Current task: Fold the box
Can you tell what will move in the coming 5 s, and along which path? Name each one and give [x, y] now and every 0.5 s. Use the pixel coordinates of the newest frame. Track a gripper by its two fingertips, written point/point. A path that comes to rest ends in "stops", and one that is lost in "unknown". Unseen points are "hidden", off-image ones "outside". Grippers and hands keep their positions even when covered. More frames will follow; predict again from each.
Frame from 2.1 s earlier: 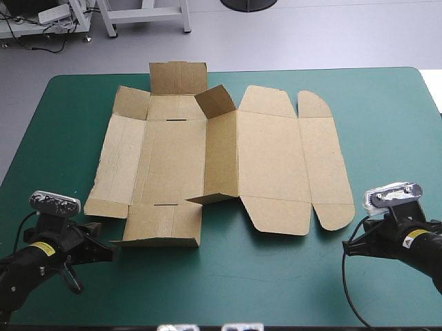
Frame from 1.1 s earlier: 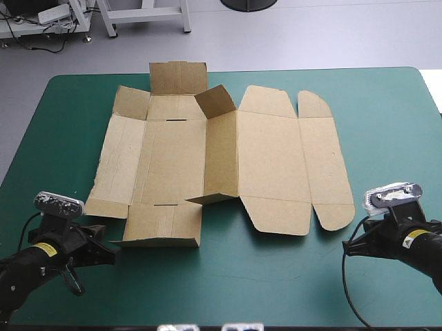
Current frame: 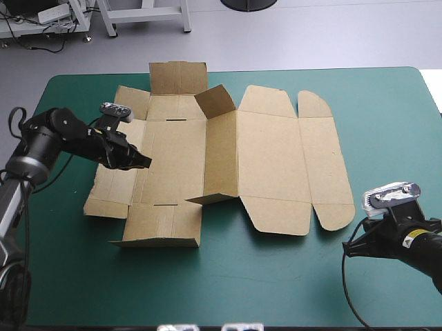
brown cardboard box: [218, 159] [218, 159] [218, 159] [218, 159] [220, 158] [223, 157] [221, 136] [232, 136] [251, 189] [251, 217] [252, 221]
left gripper: [131, 156]/[134, 158] [127, 142]/[128, 148] [106, 142]/[102, 159] [105, 154]/[97, 171] [121, 164]/[113, 177] [128, 164]/[123, 171] [125, 133]/[123, 136] [146, 99]/[143, 101] [192, 112]/[190, 110] [211, 131]/[209, 128] [217, 148]/[216, 144]
right gripper: [363, 225]/[367, 222] [363, 225]/[366, 222] [362, 226]/[366, 223] [362, 226]/[365, 223] [362, 226]/[365, 223] [361, 228]/[364, 225] [360, 223]/[363, 220] [362, 204]/[366, 201] [371, 176]/[374, 172] [376, 157]/[380, 154] [376, 146]/[379, 143]

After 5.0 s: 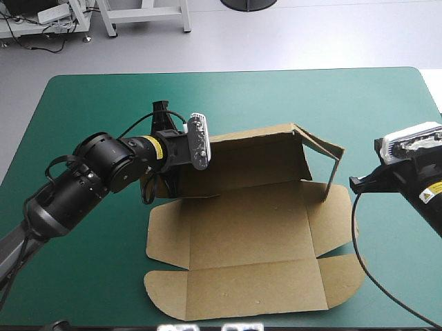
brown cardboard box: [253, 221] [238, 229] [232, 239] [230, 244] [227, 244] [225, 244] stops
left gripper: [218, 148]/[216, 144] [220, 148]/[218, 144] [216, 162]/[215, 158] [211, 172]/[211, 168] [211, 171]/[211, 167] [211, 170]/[211, 166] [211, 171]/[211, 167] [211, 170]/[211, 166] [211, 170]/[211, 166] [212, 168]/[212, 163] [214, 164]/[213, 160]
right gripper: [376, 146]/[379, 143] [375, 144]/[378, 141] [370, 144]/[374, 141] [354, 149]/[358, 146] [332, 158]/[335, 155] [310, 167]/[313, 164] [310, 182]/[313, 179] [311, 199]/[314, 195] [301, 210]/[315, 195] [295, 212]/[315, 192] [292, 210]/[315, 189]

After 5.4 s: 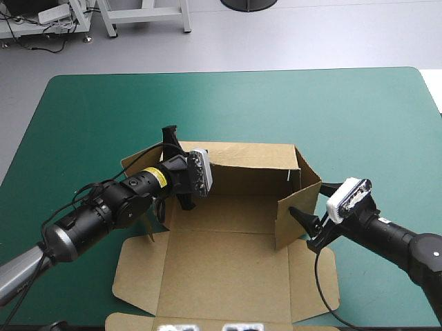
brown cardboard box: [224, 241] [229, 241] [233, 241] [238, 241] [242, 241] [246, 241] [247, 240] stops
left gripper: [215, 161]/[214, 157] [224, 160]/[224, 156] [230, 164]/[229, 157] [233, 172]/[230, 159] [236, 180]/[231, 162] [235, 198]/[227, 174] [225, 211]/[215, 184] [188, 180]/[177, 159] [129, 140]/[119, 129] [84, 121]/[74, 114] [77, 123]/[66, 115]
right gripper: [289, 209]/[315, 186] [287, 197]/[311, 174] [287, 188]/[307, 168] [290, 183]/[305, 169] [293, 177]/[303, 169] [294, 174]/[301, 168] [294, 173]/[300, 168] [294, 173]/[300, 168] [294, 173]/[300, 168] [295, 174]/[302, 169] [305, 173]/[312, 168]

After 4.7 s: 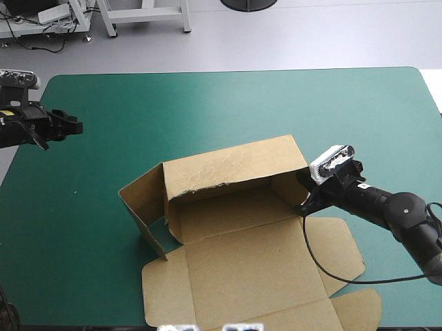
brown cardboard box: [249, 241] [252, 239] [255, 233] [257, 226] [260, 223] [264, 228] [268, 233] [267, 234] [265, 229] [266, 191] [266, 153]
left gripper: [76, 122]/[65, 114] [77, 124]/[66, 116] [80, 124]/[68, 117] [83, 124]/[70, 118] [84, 127]/[73, 121] [84, 134]/[76, 129] [84, 141]/[79, 137] [84, 142]/[79, 138] [85, 141]/[80, 137] [93, 138]/[86, 133] [101, 136]/[92, 129]
right gripper: [296, 175]/[303, 170] [311, 172]/[317, 168] [300, 156]/[306, 153] [289, 140]/[295, 138] [282, 134]/[290, 132] [281, 145]/[295, 142] [281, 156]/[300, 153] [282, 162]/[298, 157] [288, 159]/[297, 155] [315, 123]/[323, 120] [342, 87]/[349, 84]

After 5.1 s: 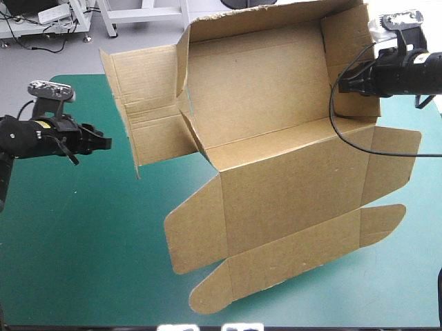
brown cardboard box: [267, 143] [269, 158] [270, 168] [261, 168] [257, 166] [253, 168] [245, 170] [240, 170] [238, 170] [243, 185] [243, 207]
left gripper: [103, 135]/[93, 128] [138, 128]/[133, 123] [166, 125]/[165, 121] [178, 126]/[177, 122] [180, 124]/[178, 119] [179, 121]/[178, 115] [176, 126]/[168, 126] [180, 120]/[163, 129] [178, 118]/[160, 127] [181, 128]/[166, 134] [183, 143]/[171, 145]
right gripper: [349, 77]/[356, 75] [341, 92]/[349, 90] [328, 102]/[336, 100] [306, 103]/[313, 101] [302, 103]/[309, 101] [294, 104]/[301, 102] [284, 106]/[291, 104] [281, 107]/[288, 105] [278, 108]/[285, 106] [284, 120]/[291, 119] [287, 139]/[294, 138]

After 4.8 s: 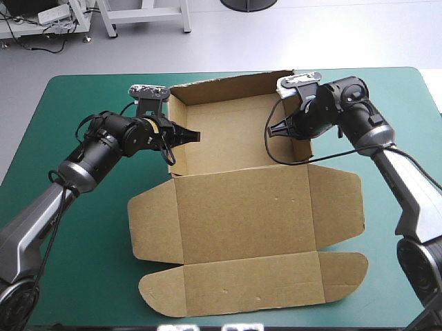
brown cardboard box: [246, 197] [240, 222] [239, 226] [237, 229] stops
left gripper: [184, 136]/[171, 139] [181, 153]/[173, 155] [183, 157]/[175, 158] [184, 160]/[177, 160] [184, 162]/[177, 163] [193, 172]/[168, 169] [181, 161]/[155, 161] [153, 141]/[129, 142] [127, 126]/[111, 126] [93, 143]/[78, 135] [57, 218]/[47, 214]
right gripper: [289, 130]/[296, 128] [284, 153]/[291, 152] [284, 159]/[291, 158] [283, 166]/[290, 165] [282, 169]/[289, 168] [268, 175]/[298, 168] [271, 167]/[305, 159] [277, 142]/[309, 134] [283, 121]/[307, 121] stops

